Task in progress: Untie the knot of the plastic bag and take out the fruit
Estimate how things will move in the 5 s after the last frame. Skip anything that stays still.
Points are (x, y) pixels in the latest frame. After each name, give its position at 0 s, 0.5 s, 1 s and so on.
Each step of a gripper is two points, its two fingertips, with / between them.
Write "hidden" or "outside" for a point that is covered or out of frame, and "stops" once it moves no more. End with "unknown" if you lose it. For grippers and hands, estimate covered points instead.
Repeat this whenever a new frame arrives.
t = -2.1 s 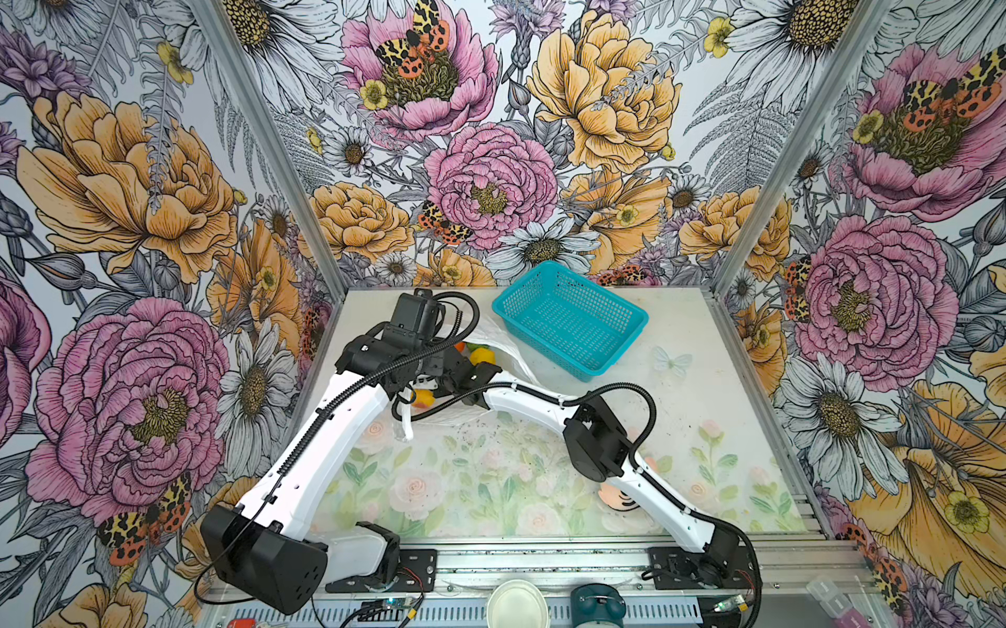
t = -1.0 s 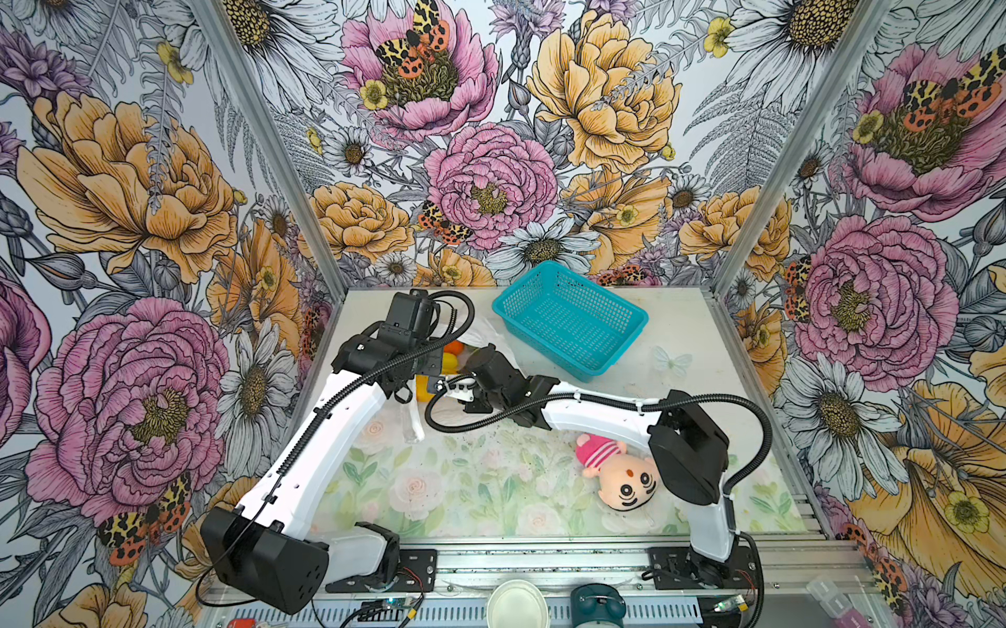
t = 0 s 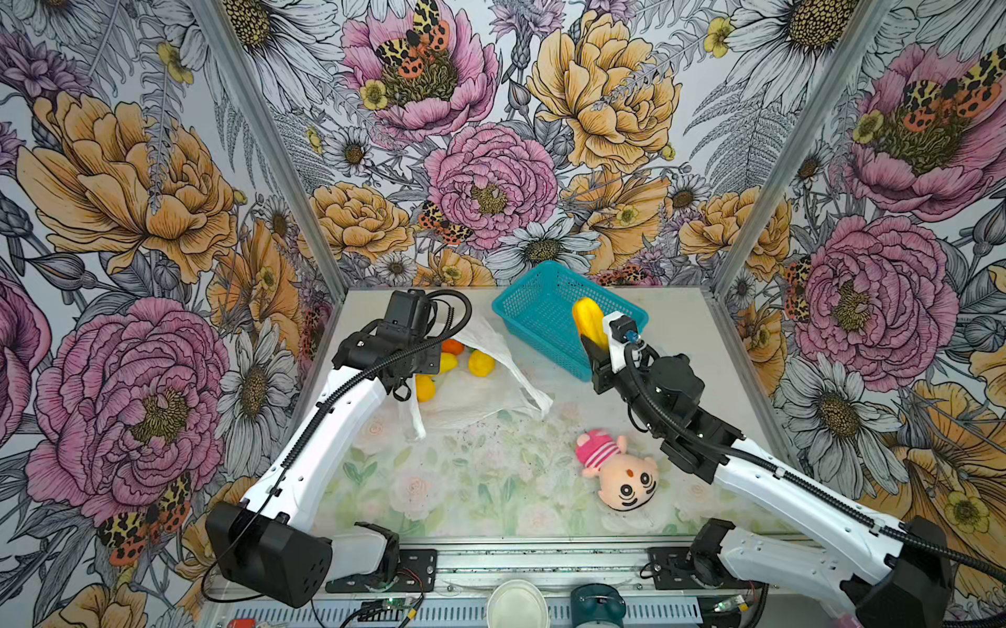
long yellow fruit: (591, 325) (590, 318) (594, 320) (602, 342) stops
small golden-yellow fruit: (424, 388) (424, 388) (424, 388) (424, 388) (428, 392) (442, 407) hidden hidden hidden hidden hidden
robot's left gripper: (421, 353)/(422, 353) (425, 354)/(426, 354) (430, 359)/(431, 359) (433, 361)/(433, 361) (432, 350)/(432, 350) (454, 360)/(455, 360) (452, 357)/(453, 357) (449, 356)/(450, 356) (448, 354)/(448, 354) (442, 353)/(443, 353) (439, 353)/(439, 353)
robot's right gripper: (582, 336)/(596, 330) (589, 322)/(602, 321) (593, 327)/(604, 327) (593, 326)/(618, 326) (604, 315)/(634, 316) (556, 350)/(581, 339) (505, 411)/(518, 391) (490, 415)/(504, 399) (479, 408)/(493, 394) (474, 396)/(488, 384) (440, 395)/(463, 377)

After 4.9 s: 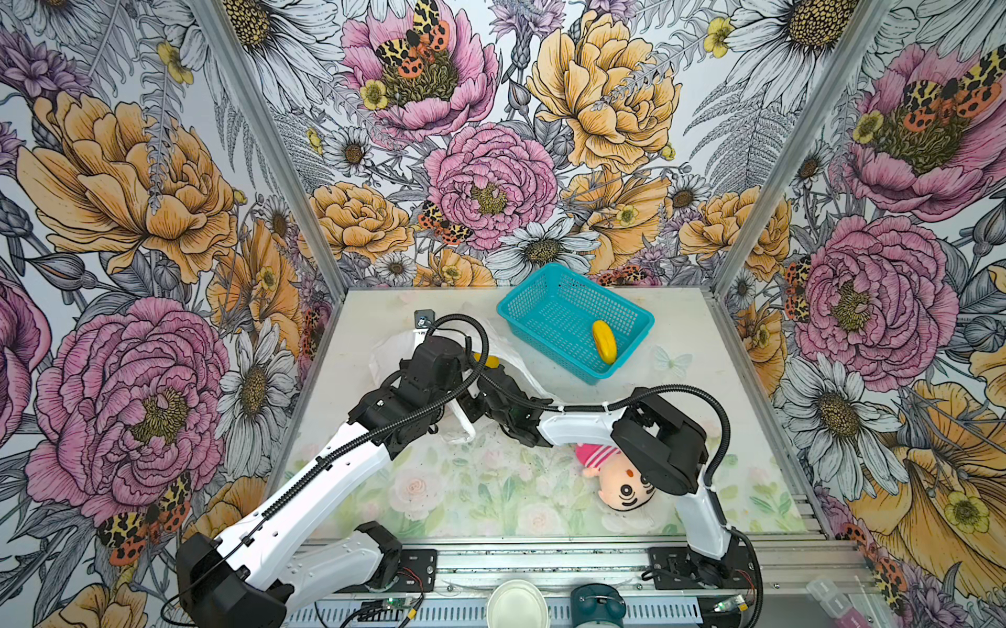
small golden-yellow fruit: hidden hidden hidden hidden (486, 397) (529, 383) (586, 329) (598, 319) hidden hidden (562, 343)
robot's right gripper: (447, 393)/(469, 376) (419, 402)/(442, 384) (430, 408)/(447, 395) (453, 411)/(470, 397) (470, 412)/(486, 397) (507, 392)/(524, 372) (570, 319)/(594, 311) (597, 307)/(618, 309) (588, 326)/(608, 329) (584, 320)/(610, 323) (581, 302)/(612, 300)

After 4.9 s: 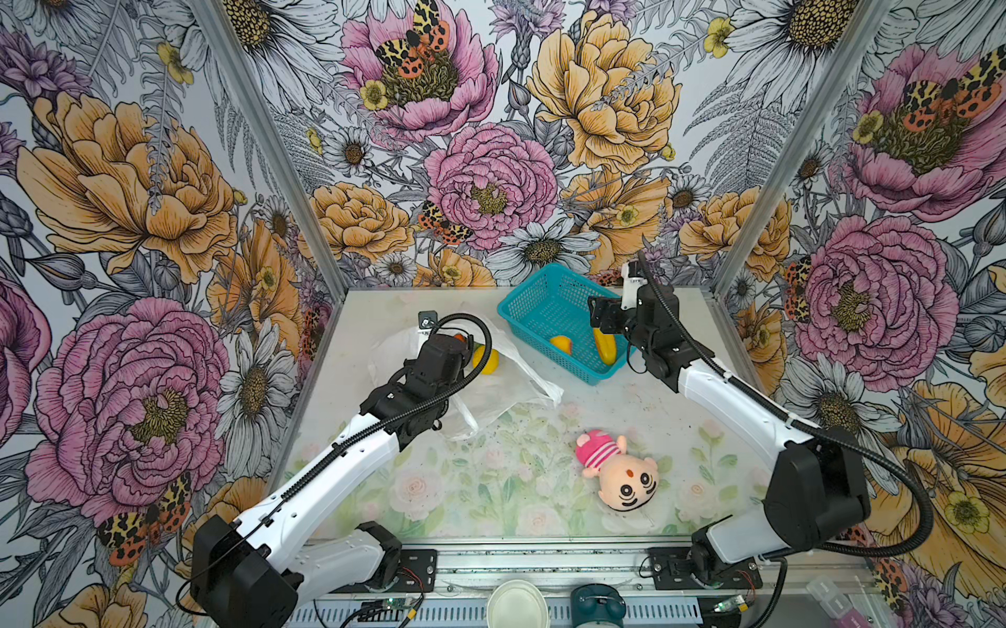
round yellow fruit: (486, 361) (486, 361) (486, 361) (486, 361) hidden hidden hidden (489, 385) (556, 363) (606, 323) (614, 315)
robot's right gripper: (588, 299)/(619, 300) (496, 393)/(514, 369) (470, 420)/(480, 405) (474, 378)/(491, 365) (471, 365)/(498, 352) (473, 363)/(494, 354) (483, 376)/(504, 367) (477, 395)/(497, 380) (541, 369)/(564, 352) (609, 319)/(634, 319) (598, 317)/(620, 318)

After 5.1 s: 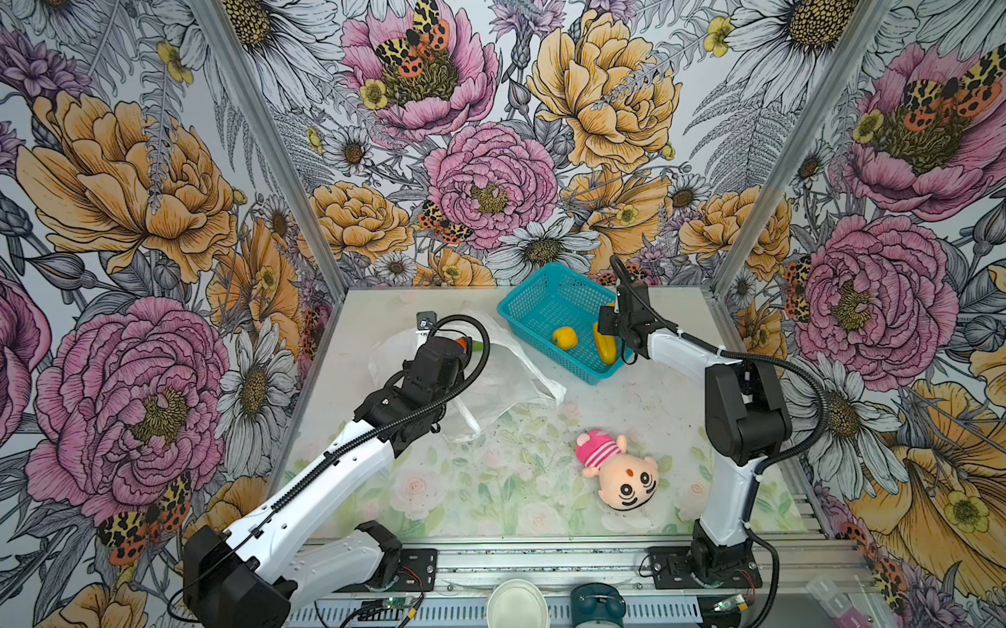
teal plastic basket: (575, 322) (583, 323) (587, 325) (596, 331) stops
long yellow fruit: (604, 342) (615, 344) (617, 347) (627, 358) stops
round yellow fruit: (613, 316) hidden (618, 314) (589, 320) (560, 321) stops
red-orange fruit: (459, 345) (459, 345) hidden hidden hidden (461, 347) (460, 351) (463, 357) (468, 369) (472, 377) (472, 377)
green fruit: (476, 345) (476, 345) (479, 341) (479, 341) (479, 341) (478, 343) hidden hidden (497, 374) stops
robot's right gripper: (602, 315)/(624, 317) (613, 315)/(634, 319) (607, 319)/(634, 324) (617, 310)/(647, 315) (545, 371)/(561, 356) (493, 404)/(500, 393) (484, 390)/(490, 383) (485, 390)/(495, 382) (439, 431)/(451, 419) (428, 412)/(450, 395) (429, 410)/(454, 391)

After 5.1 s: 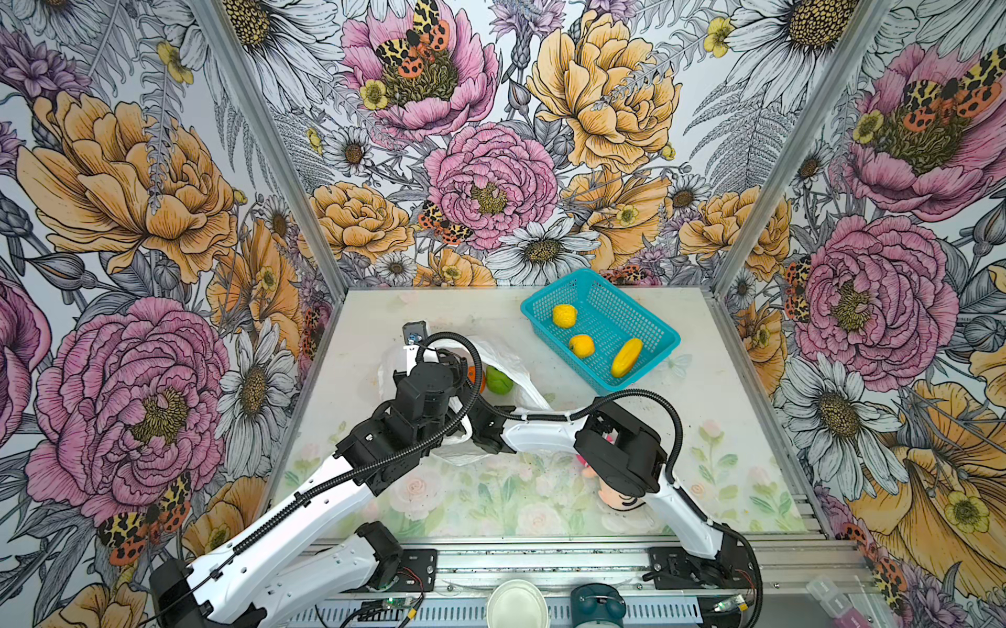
yellow mango: hidden hidden hidden (455, 412) (478, 412) (514, 399) (580, 353) (608, 319) (605, 325) (605, 334) hidden
robot's right gripper: (429, 410)/(453, 392) (437, 413)/(449, 403) (458, 427)/(468, 417) (457, 425)/(466, 415) (471, 434)/(479, 422) (502, 418)/(512, 404) (575, 364)/(589, 357) (603, 330)/(615, 330) (602, 335)/(613, 335) (600, 337)/(617, 338) (596, 344)/(622, 344)

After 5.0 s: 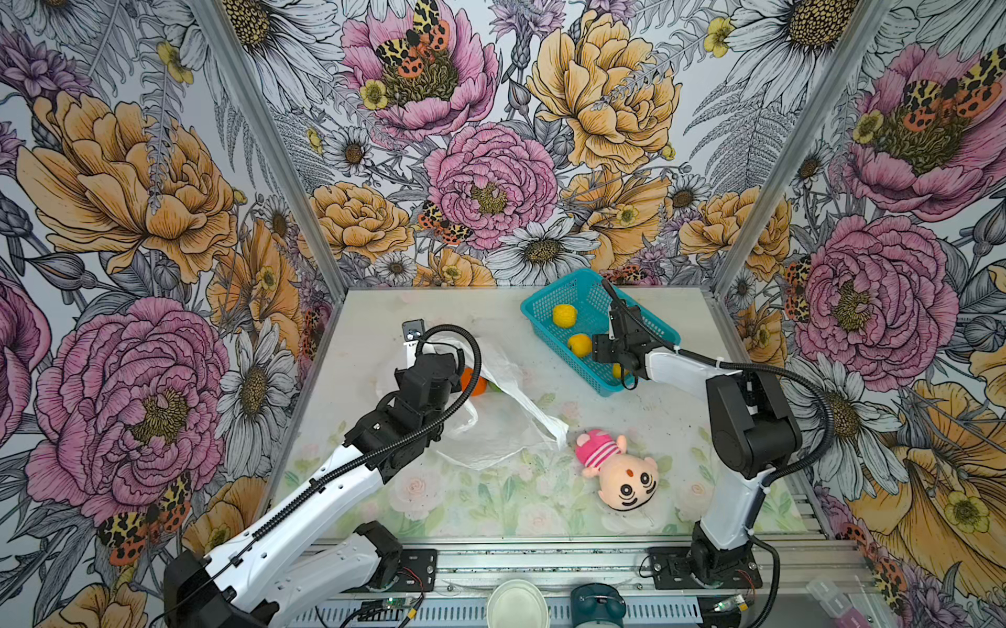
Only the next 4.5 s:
white plastic bag: (468, 403) (468, 403) (468, 403) (463, 399) (464, 402) (467, 403) (465, 402) (462, 394) (459, 385) (459, 378)
robot's right gripper: (596, 344)/(622, 344) (588, 334)/(611, 328) (533, 412)/(545, 393) (507, 415)/(513, 403) (513, 414)/(522, 400) (475, 458)/(477, 452) (478, 429)/(480, 425) (464, 418)/(469, 410) (453, 404)/(474, 383) (461, 392)/(482, 374)

